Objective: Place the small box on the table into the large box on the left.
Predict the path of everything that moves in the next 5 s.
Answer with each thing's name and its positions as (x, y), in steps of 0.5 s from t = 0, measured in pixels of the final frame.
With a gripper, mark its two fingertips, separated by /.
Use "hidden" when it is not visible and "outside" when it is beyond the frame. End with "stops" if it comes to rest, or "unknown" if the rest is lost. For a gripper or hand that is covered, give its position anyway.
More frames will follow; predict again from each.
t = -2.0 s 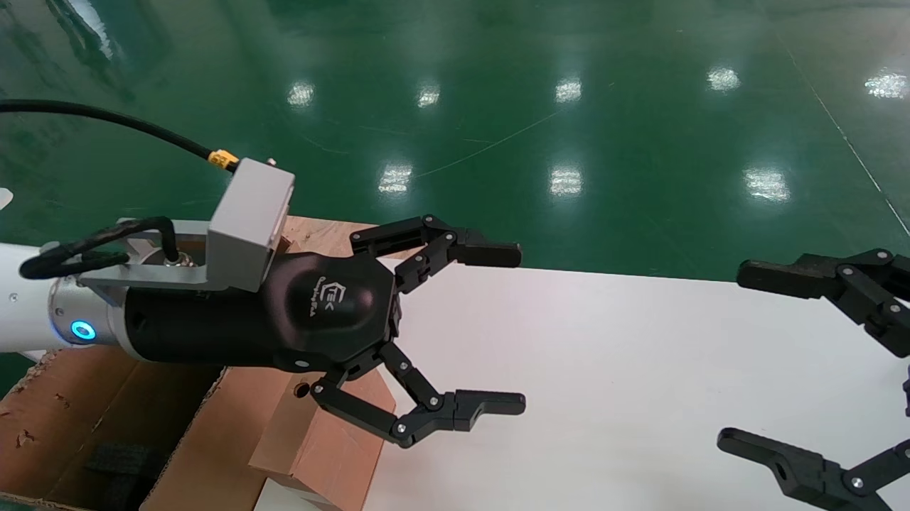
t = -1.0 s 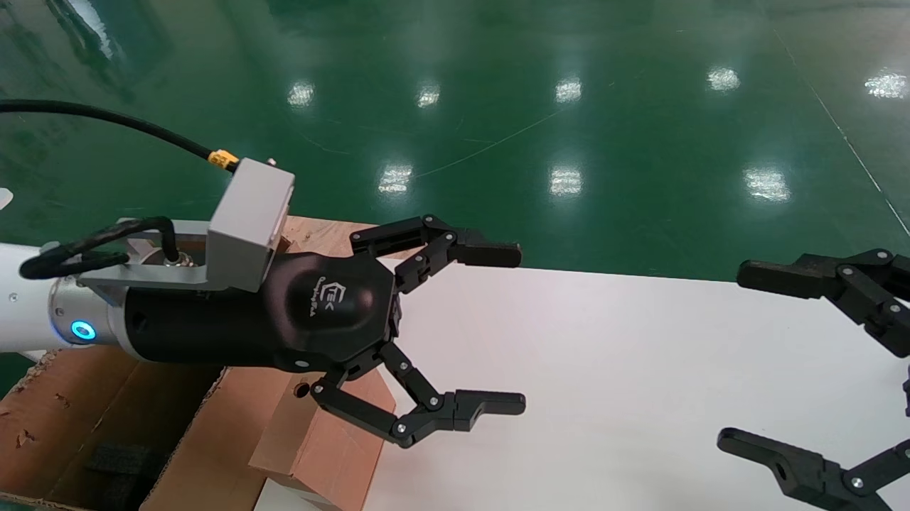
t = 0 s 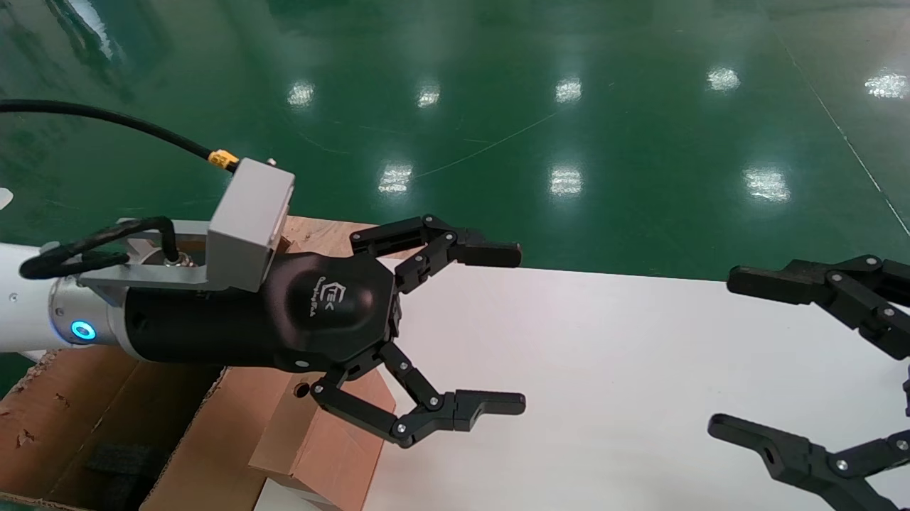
left gripper: (519, 257)/(523, 403) (527, 264)/(532, 392) (528, 264)/(533, 392) (475, 202)/(499, 302) (459, 183)/(485, 277) (449, 197)/(486, 266) (433, 206)/(474, 262) (414, 211)/(449, 257) (401, 214)/(407, 221) (397, 247)/(401, 254) (401, 246)/(405, 253)
right gripper: (729, 280)/(710, 424) (710, 303)/(698, 386) (700, 328)/(695, 352) (700, 335)/(698, 345) stops

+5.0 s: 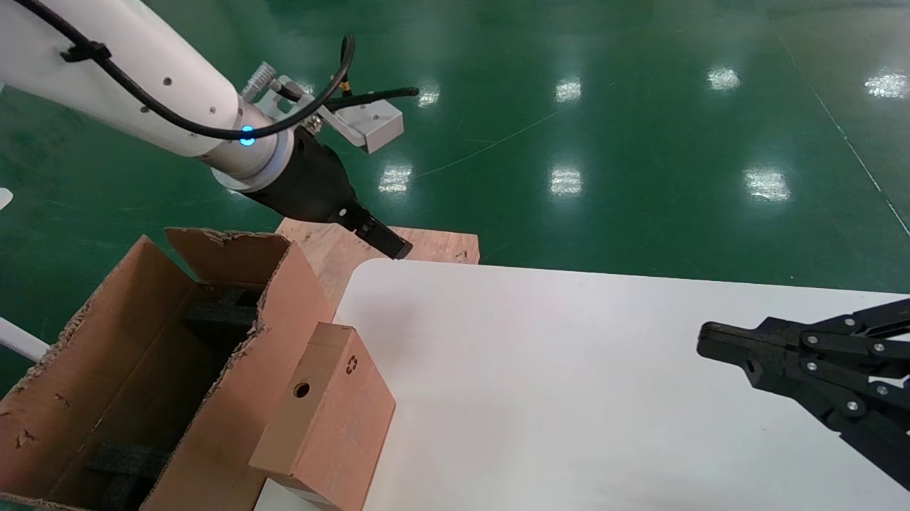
small brown cardboard box: (326, 420) (326, 420) (326, 420) (326, 420) (326, 420) (326, 420) (326, 420) (326, 420) (326, 420) (326, 420) (329, 355)
left gripper: (401, 246)/(405, 253) (389, 277)/(392, 288) (363, 323)/(366, 337) (350, 365)/(354, 379) (352, 372)/(357, 387) (354, 377)/(362, 391) (358, 380)/(369, 396) (359, 381)/(372, 397) (358, 381)/(370, 397) (357, 382)/(368, 396) (354, 314)/(364, 327)
right gripper: (700, 335)/(698, 345) (700, 334)/(698, 344) (701, 334)/(698, 343) (701, 334)/(698, 343) (701, 334)/(698, 343) (701, 334)/(698, 343) (701, 334)/(698, 343) (708, 321)/(701, 362) (718, 299)/(706, 392) (729, 278)/(711, 422) (733, 276)/(714, 426)

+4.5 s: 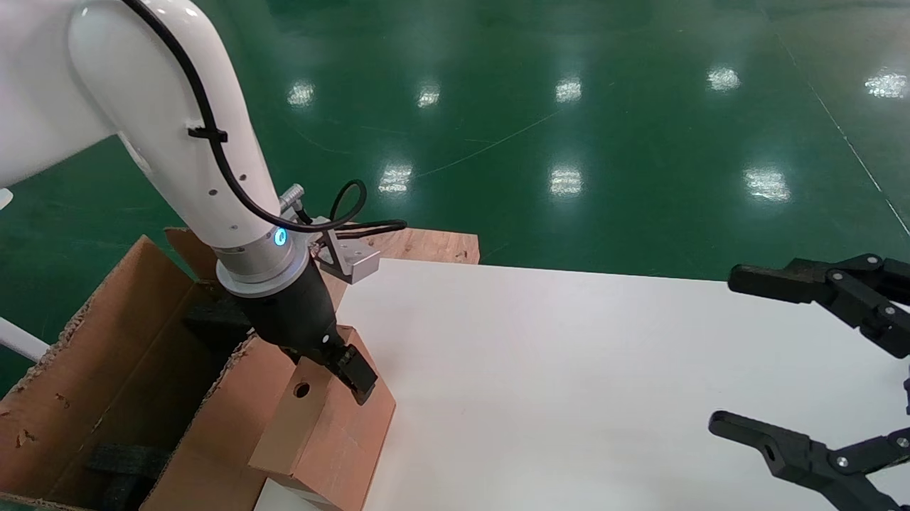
small brown cardboard box: (326, 420) (329, 355) (333, 291) (337, 226) (270, 247) (203, 269) (136, 291) (118, 315) (100, 339) (87, 362) (92, 364)
left gripper: (357, 382)/(368, 396) (354, 314)/(364, 327) (350, 247)/(361, 259) (347, 179)/(357, 190) (286, 197)/(295, 209) (225, 215)/(234, 227) (164, 233)/(172, 246) (149, 257)/(158, 270) (135, 281)/(144, 295) (124, 304)/(132, 318) (130, 309)/(138, 323)

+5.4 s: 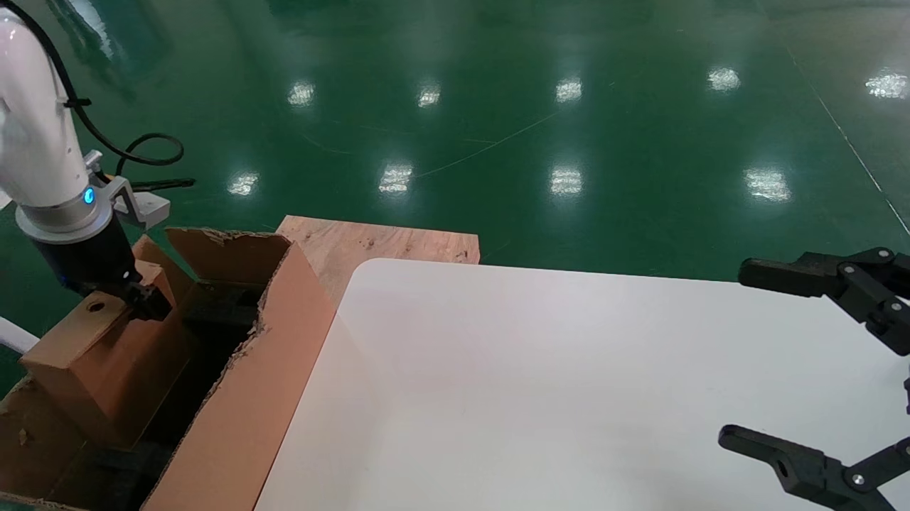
small brown cardboard box: (112, 353) (112, 343) (102, 351) (88, 366) (80, 379) (121, 382) (162, 385) (182, 396) stops
left gripper: (154, 299)/(162, 314) (150, 297)/(159, 311) (138, 305)/(146, 319) (124, 319)/(132, 334) (111, 334)/(119, 348) (101, 333)/(114, 352) (90, 332)/(108, 355) (148, 297)/(164, 315) (300, 263)/(310, 279) (386, 283)/(400, 315) (451, 315)/(472, 367)

